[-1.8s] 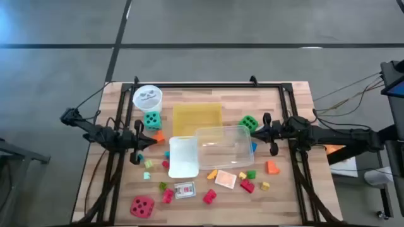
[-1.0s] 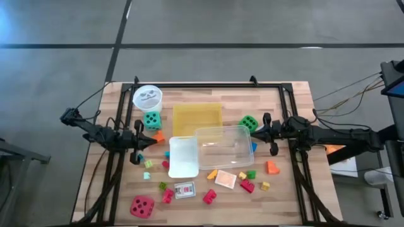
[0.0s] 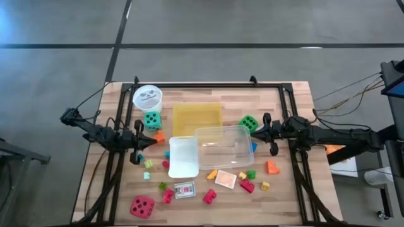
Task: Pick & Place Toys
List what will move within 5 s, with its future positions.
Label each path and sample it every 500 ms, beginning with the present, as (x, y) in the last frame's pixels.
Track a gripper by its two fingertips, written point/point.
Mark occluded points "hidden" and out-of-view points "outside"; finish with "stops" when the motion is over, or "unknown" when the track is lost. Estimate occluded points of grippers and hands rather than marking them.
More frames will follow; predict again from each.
robot's left gripper: (157, 142)/(157, 142) (157, 142)/(157, 142) (154, 133)/(154, 133) (140, 116)/(140, 117) (144, 114)/(144, 115) (149, 111)/(149, 112) stops
robot's right gripper: (250, 135)/(250, 135) (250, 135)/(250, 135) (251, 129)/(251, 128) (262, 117)/(263, 117) (264, 122)/(264, 122) (263, 128)/(263, 128) (259, 135)/(261, 134) (258, 143)/(262, 132) (257, 142)/(267, 134) (259, 135)/(269, 127) (256, 134)/(267, 126)

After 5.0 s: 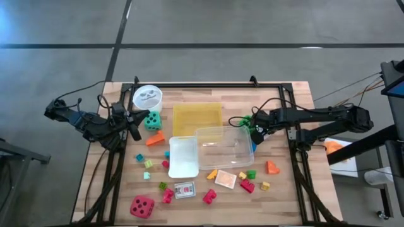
blue playing card deck: (264, 132) (264, 132) (264, 132) (264, 132) (264, 133) (266, 137) stops
robot's left gripper: (150, 111)/(150, 111) (149, 111)/(150, 111) (150, 111)/(150, 111) (149, 110)/(150, 111) (149, 110)/(150, 111) (149, 110)/(150, 111) (151, 111)/(151, 112) (151, 111)/(151, 112) (157, 114)/(157, 114) stops
robot's right gripper: (256, 134)/(267, 126) (258, 136)/(269, 126) (260, 133)/(272, 125) (259, 134)/(271, 127) (258, 139)/(270, 132) (261, 143)/(273, 136) (261, 145)/(267, 133) (258, 141)/(270, 135) (256, 139)/(271, 139) (256, 138)/(271, 140) (263, 136)/(279, 139)

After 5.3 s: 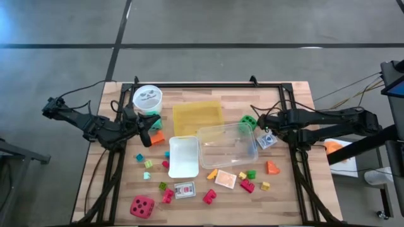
robot's right gripper: (264, 128)/(277, 136) (264, 130)/(276, 140) (265, 131)/(275, 144) (267, 136)/(276, 149) (266, 130)/(275, 143) (266, 131)/(274, 145) (266, 134)/(274, 147) (264, 135)/(272, 148) (264, 134)/(273, 146) (260, 133)/(270, 144) (256, 133)/(266, 144)

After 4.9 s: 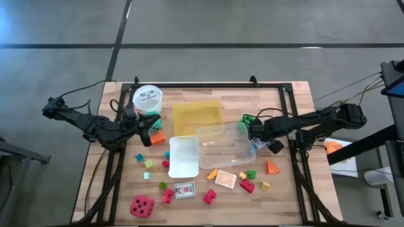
blue playing card deck: (261, 141) (261, 142) (262, 143) (262, 144) (262, 145) (263, 146) (263, 147) (263, 147) (263, 147) (264, 148) (267, 147)
robot's right gripper: (256, 133)/(266, 144) (259, 133)/(269, 145) (260, 134)/(269, 146) (260, 138)/(269, 150) (260, 141)/(270, 153) (258, 142)/(270, 153) (259, 142)/(270, 153) (259, 141)/(269, 152) (260, 143)/(268, 151) (261, 144)/(269, 152) (264, 142)/(272, 151)

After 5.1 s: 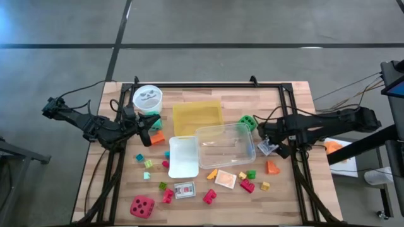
blue playing card deck: (268, 146) (268, 142) (268, 137) (262, 134) (248, 135) (235, 142) (229, 148) (228, 149) (227, 151) (222, 154) (223, 154)
robot's right gripper: (264, 142)/(272, 151) (263, 140)/(271, 150) (263, 132)/(271, 142) (259, 126)/(266, 138) (245, 129)/(252, 140) (230, 138)/(238, 149) (223, 144)/(236, 146) (222, 149)/(235, 150) (221, 151)/(233, 151) (216, 154)/(228, 153) (217, 154)/(229, 153)

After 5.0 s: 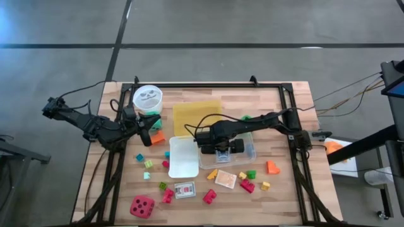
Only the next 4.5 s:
robot's right gripper: (217, 154)/(229, 153) (217, 153)/(229, 153) (217, 154)/(229, 154) (216, 154)/(229, 154) (215, 154)/(230, 154) (214, 152)/(230, 152) (215, 147)/(231, 147) (219, 148)/(233, 139) (222, 147)/(232, 135) (228, 154)/(227, 137)

